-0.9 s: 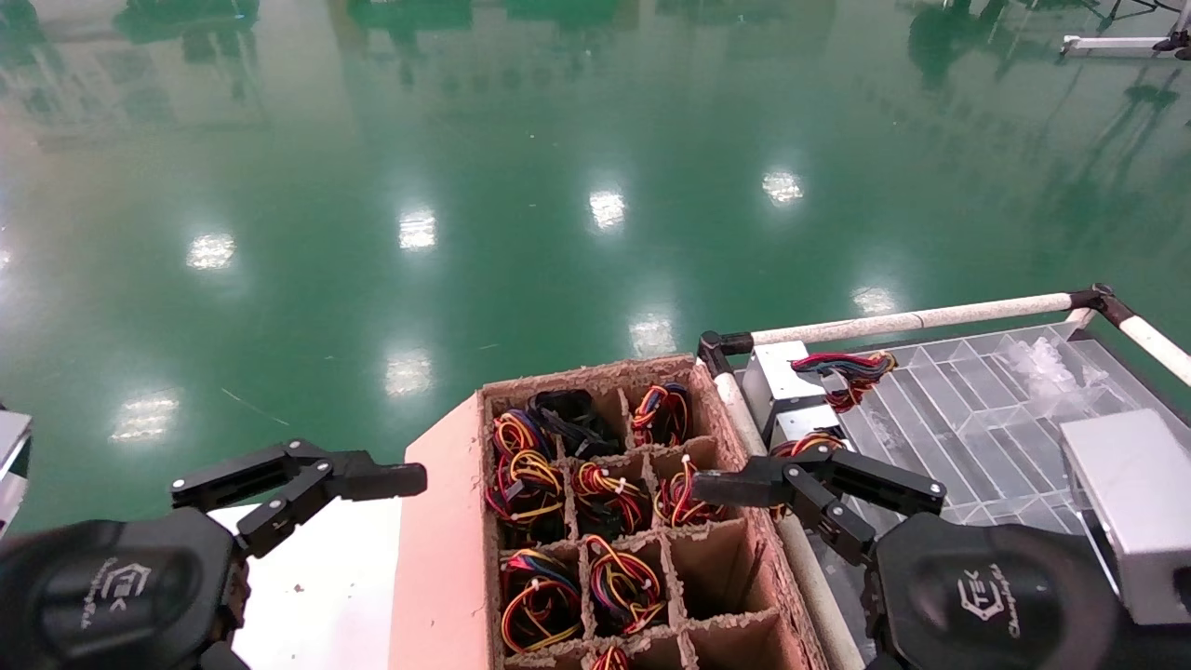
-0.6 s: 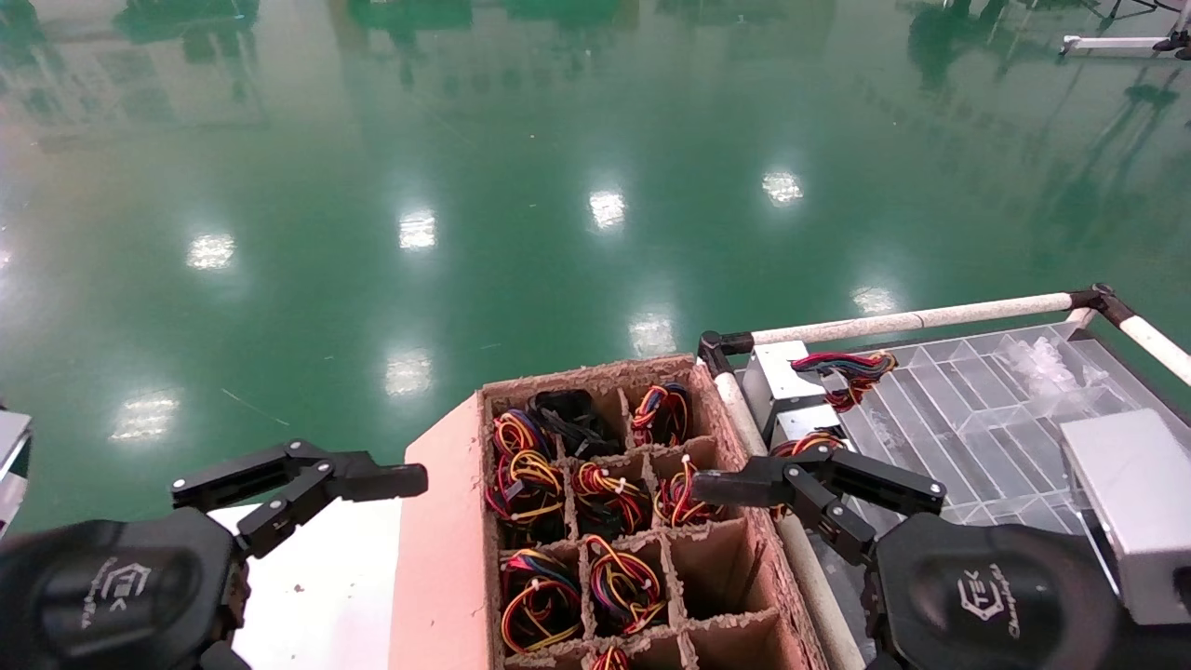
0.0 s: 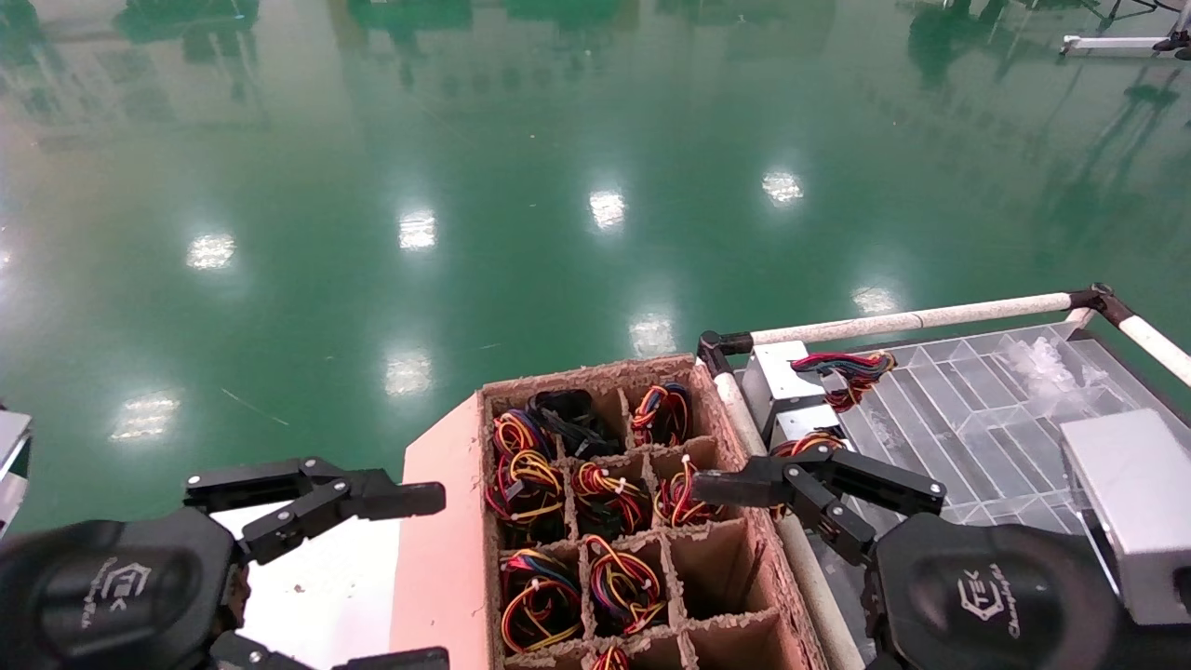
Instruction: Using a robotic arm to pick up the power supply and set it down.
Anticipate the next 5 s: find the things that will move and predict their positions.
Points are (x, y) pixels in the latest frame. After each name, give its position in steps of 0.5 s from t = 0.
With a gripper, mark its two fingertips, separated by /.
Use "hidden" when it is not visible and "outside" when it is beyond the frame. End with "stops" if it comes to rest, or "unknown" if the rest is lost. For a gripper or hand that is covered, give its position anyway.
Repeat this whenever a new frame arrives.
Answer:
grey power supply with coloured cables: (608, 514) (608, 514) (608, 514) (608, 514) (608, 514) (608, 514) (608, 512) (599, 484) (648, 450) (803, 463) (958, 476)
robot's left gripper: (434, 660)/(436, 493) (453, 609)/(452, 526) (459, 575)/(458, 554) (458, 578)/(458, 551) (452, 615)/(451, 521) (431, 665)/(433, 490) outside/(423, 478) stops
robot's right gripper: outside/(703, 531) outside/(704, 530) (677, 662)/(682, 531) (643, 579)/(652, 490) (618, 523)/(631, 454) (602, 512)/(612, 468) (609, 504)/(612, 490) (589, 440)/(590, 433) (635, 317)/(636, 310) (846, 266)/(849, 257) (994, 362)/(997, 353)

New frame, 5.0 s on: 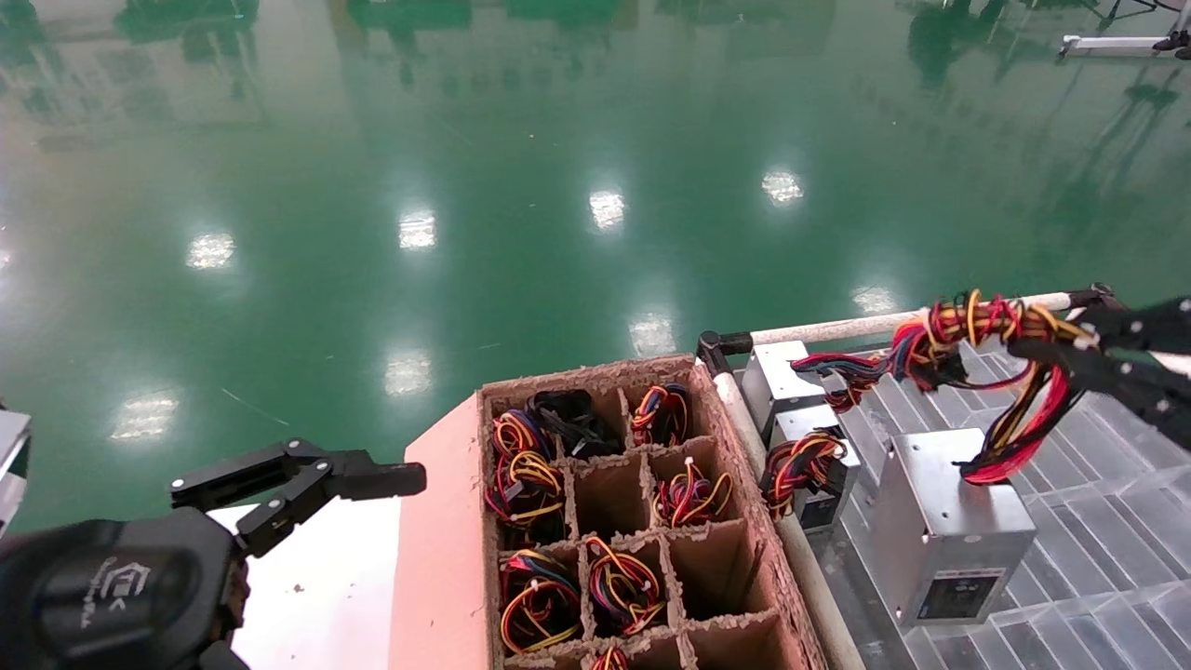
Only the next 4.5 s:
grey power supply with coloured cables: (958, 476) (905, 508) (861, 505) (842, 499) (853, 511) (869, 523) (874, 534) (860, 551) stops
robot's right gripper: (994, 362)/(997, 353) (954, 432)/(956, 425) (874, 433)/(876, 427) (860, 435)/(862, 430) (883, 448)/(886, 443) (907, 472)/(910, 467) (915, 480)/(920, 471) (904, 456)/(921, 429) (871, 449)/(902, 388) (824, 491)/(849, 397)

